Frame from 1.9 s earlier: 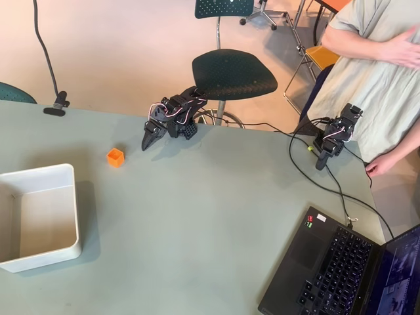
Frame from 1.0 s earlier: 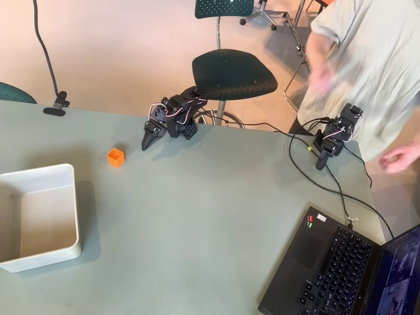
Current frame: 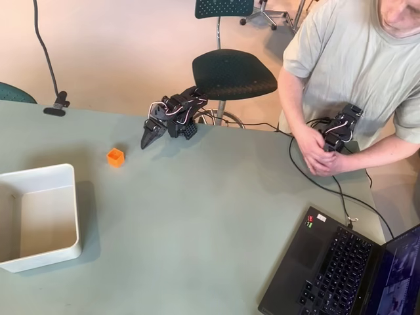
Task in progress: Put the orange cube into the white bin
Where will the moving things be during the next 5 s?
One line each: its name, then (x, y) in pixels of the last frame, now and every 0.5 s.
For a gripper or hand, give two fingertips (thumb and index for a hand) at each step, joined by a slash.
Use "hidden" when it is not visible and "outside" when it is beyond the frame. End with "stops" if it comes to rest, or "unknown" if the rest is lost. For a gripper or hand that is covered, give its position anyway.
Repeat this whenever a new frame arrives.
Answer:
black robot gripper: (142, 148)/(144, 149) (133, 131)/(134, 132) (117, 141)/(119, 141) (109, 141)/(113, 140) (105, 148)/(115, 143) (104, 157)/(121, 146) (108, 159)/(125, 148) (110, 162)/(126, 150) (107, 163)/(125, 151) (105, 164)/(124, 152) (104, 165)/(123, 152)
hand on the left: (326, 146)/(332, 161) (328, 136)/(335, 149) (308, 155)/(313, 164) (292, 154)/(299, 165) (291, 161)/(298, 171) (291, 166)/(297, 177) (291, 168)/(298, 179) (289, 169)/(297, 180) (286, 170)/(293, 181) (283, 171)/(290, 182) (281, 172)/(288, 184)
hand on the right: (329, 155)/(315, 171) (329, 143)/(319, 159) (321, 145)/(309, 158) (309, 147)/(296, 161) (309, 152)/(295, 167) (309, 155)/(297, 171) (309, 156)/(297, 174) (308, 158)/(295, 175) (305, 159)/(293, 176) (302, 160)/(290, 177) (300, 161)/(288, 178)

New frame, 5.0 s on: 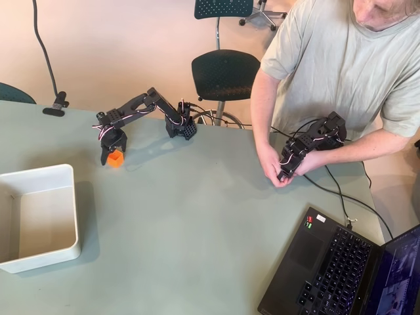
orange cube: (115, 158) (116, 157) (116, 156) (107, 154) (86, 145) (74, 144) (60, 158) (53, 168) (50, 177) (42, 203) (38, 207)
black robot gripper: (104, 165)/(123, 152) (107, 163)/(122, 153) (109, 161)/(120, 153) (100, 158)/(111, 150) (79, 147)/(92, 142) (66, 144)/(81, 142) (53, 157)/(68, 156) (46, 167)/(60, 166) (44, 169)/(57, 170) (45, 163)/(56, 167) (68, 133)/(84, 140)
hand on the left: (281, 172)/(287, 184) (282, 170)/(289, 182) (282, 169)/(289, 181) (277, 163)/(283, 175) (274, 154)/(280, 166) (283, 155)/(291, 172) (283, 170)/(288, 186) (280, 177)/(284, 194) (278, 176)/(281, 196) (282, 168)/(285, 189) (313, 137)/(320, 157)
hand on the right: (300, 161)/(288, 178) (300, 162)/(289, 178) (299, 162)/(289, 177) (293, 159)/(281, 172) (288, 154)/(276, 165) (295, 160)/(284, 172) (289, 178)/(274, 188) (285, 188)/(267, 198) (283, 189)/(264, 200) (287, 182)/(268, 194) (321, 151)/(306, 164)

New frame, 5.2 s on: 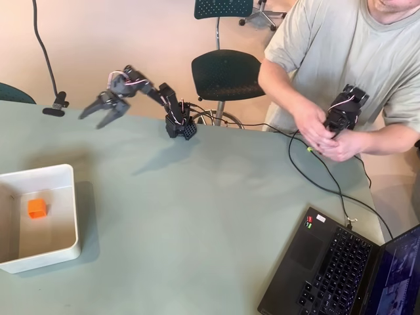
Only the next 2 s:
black robot gripper: (79, 119)/(97, 128) (118, 116)/(134, 121) (165, 143)/(167, 143) (167, 163)/(174, 156) (170, 164)/(173, 160)
hand on the left: (327, 123)/(337, 142) (355, 120)/(368, 136) (368, 146)/(379, 157) (348, 161)/(357, 173) (346, 164)/(354, 175)
hand on the right: (337, 137)/(324, 150) (363, 132)/(352, 144) (378, 133)/(373, 148) (360, 153)/(357, 169) (359, 156)/(355, 171)

